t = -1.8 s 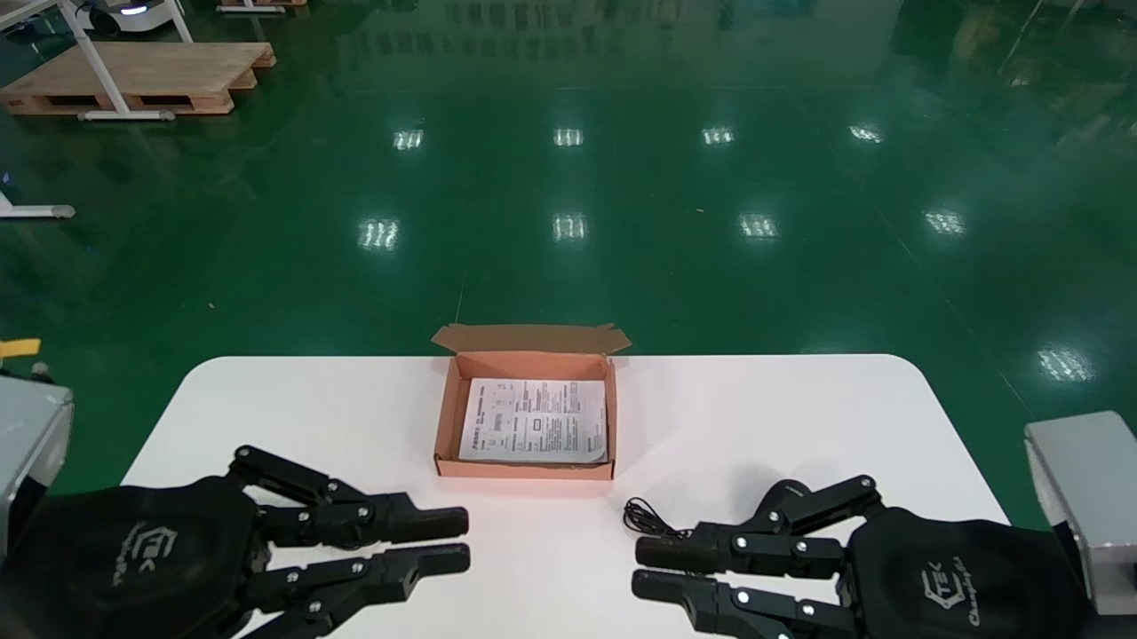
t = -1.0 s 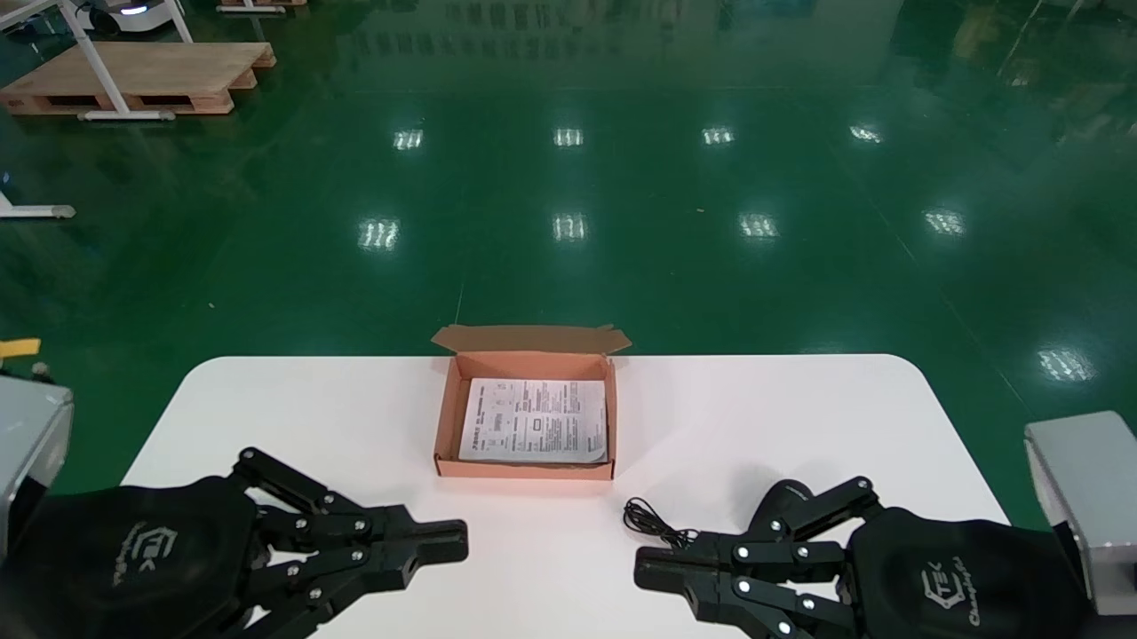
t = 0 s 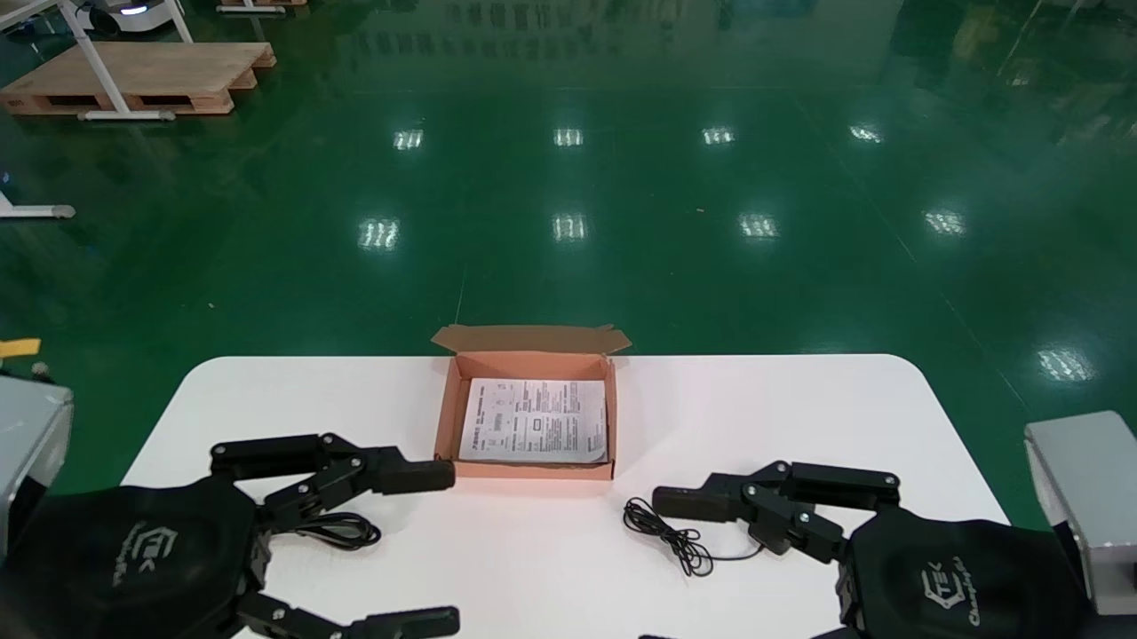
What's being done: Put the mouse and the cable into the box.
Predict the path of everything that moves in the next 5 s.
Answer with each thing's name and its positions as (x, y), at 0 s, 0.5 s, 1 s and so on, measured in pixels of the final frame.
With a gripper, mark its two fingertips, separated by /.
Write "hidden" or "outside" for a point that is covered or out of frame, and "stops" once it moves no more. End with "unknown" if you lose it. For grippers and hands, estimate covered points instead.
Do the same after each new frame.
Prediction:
robot's left gripper: (433, 594)/(434, 510) (416, 630)/(420, 486) outside/(413, 480) outside/(391, 533) (371, 581)/(374, 494) (305, 589)/(319, 512) (291, 563)/(305, 493) (292, 575)/(305, 506) stops
robot's right gripper: (666, 617)/(672, 535) outside/(687, 510) outside/(694, 503) (655, 634)/(672, 525) (648, 597)/(667, 512) (651, 616)/(669, 532) (665, 612)/(684, 530) (667, 602)/(686, 524) (664, 578)/(687, 513) stops

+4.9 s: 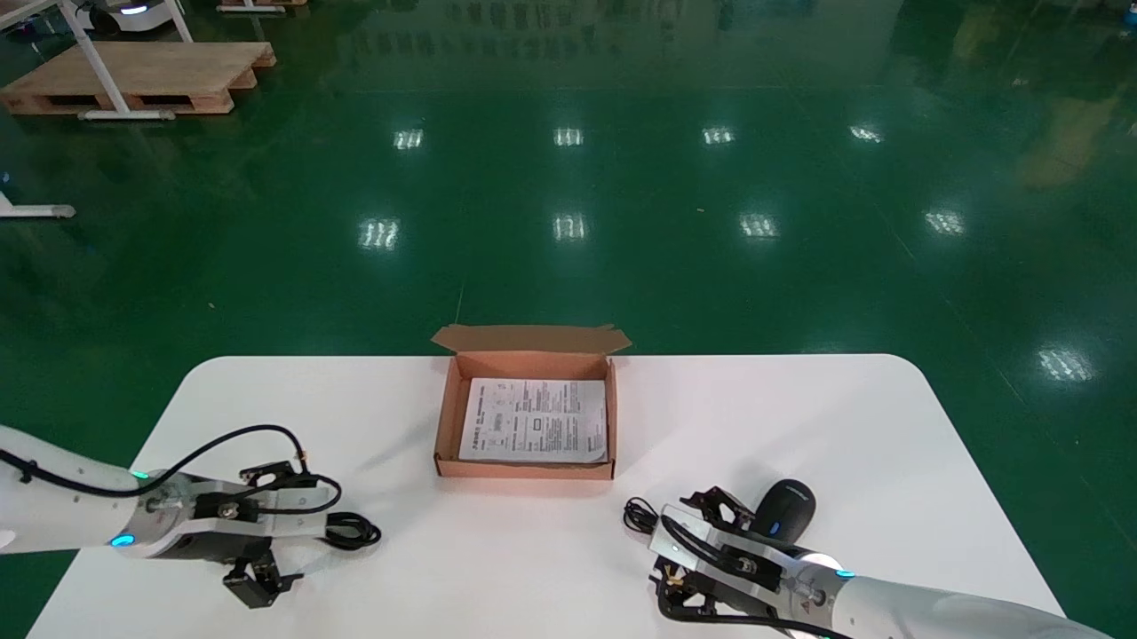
black power cable: (325, 529) (325, 529) (324, 530) (320, 517) (381, 457) (517, 382) (525, 398) (529, 403) (529, 414) (531, 425) (531, 426)
black wired mouse: (782, 517) (782, 517) (782, 517) (784, 515) (775, 440) (766, 317) (811, 381) (777, 334) (785, 380) (796, 350) (707, 357)
robot's left gripper: (293, 574)/(306, 505) (296, 570)/(306, 510) (301, 558)/(308, 522) (304, 542)/(306, 529) (346, 430)/(347, 422) (490, 392)/(491, 384) (513, 388)/(515, 381) (526, 404)/(530, 399) (529, 408)/(534, 402) (506, 406)/(518, 388) (349, 351)/(340, 303)
robot's right gripper: (663, 575)/(685, 514) (666, 568)/(683, 521) (675, 551)/(682, 531) (679, 543)/(682, 535) (739, 416)/(743, 411) (808, 274)/(813, 268) (809, 272)/(814, 267) (809, 272)/(814, 267) (809, 273)/(814, 267) (805, 274)/(810, 268) (723, 289)/(727, 283)

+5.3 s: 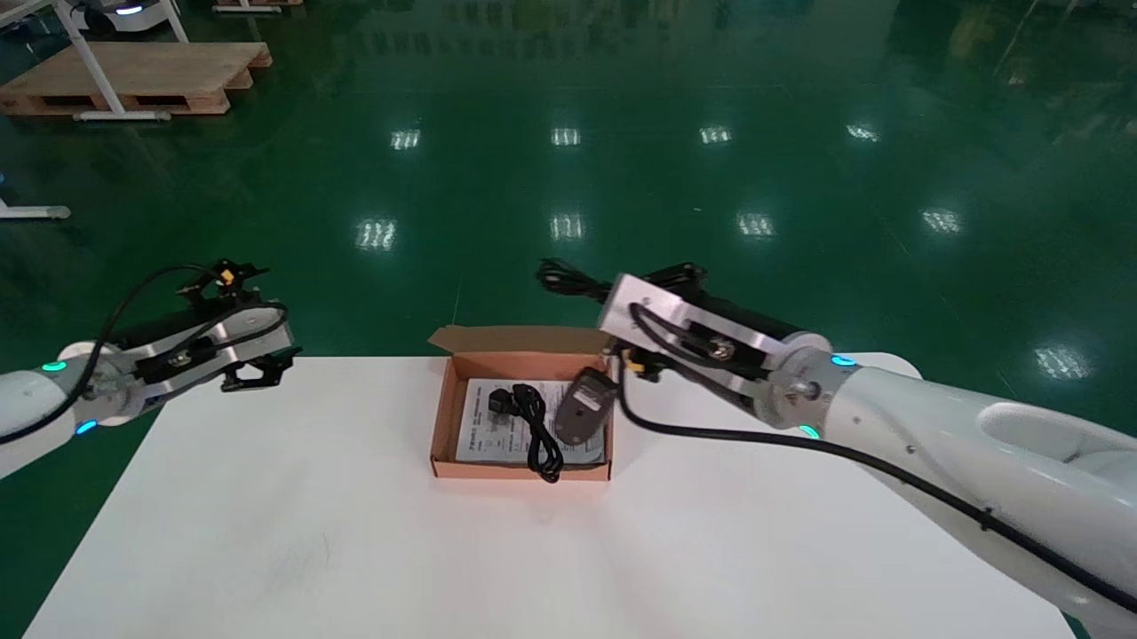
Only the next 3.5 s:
black wired mouse: (585, 406) hidden (503, 428) stops
robot's left gripper: (309, 345)/(291, 288) (309, 348)/(288, 286) (309, 348)/(288, 286) (308, 348)/(287, 286) (308, 348)/(288, 286) (310, 350)/(289, 288) (348, 385)/(321, 323) (402, 422)/(370, 356)
robot's right gripper: (597, 313)/(601, 306) (472, 373)/(474, 366) (565, 371)/(566, 365) (580, 368)/(581, 362) (579, 374)/(582, 356) (613, 429)/(628, 387) (633, 507)/(663, 452) (624, 546)/(659, 480)

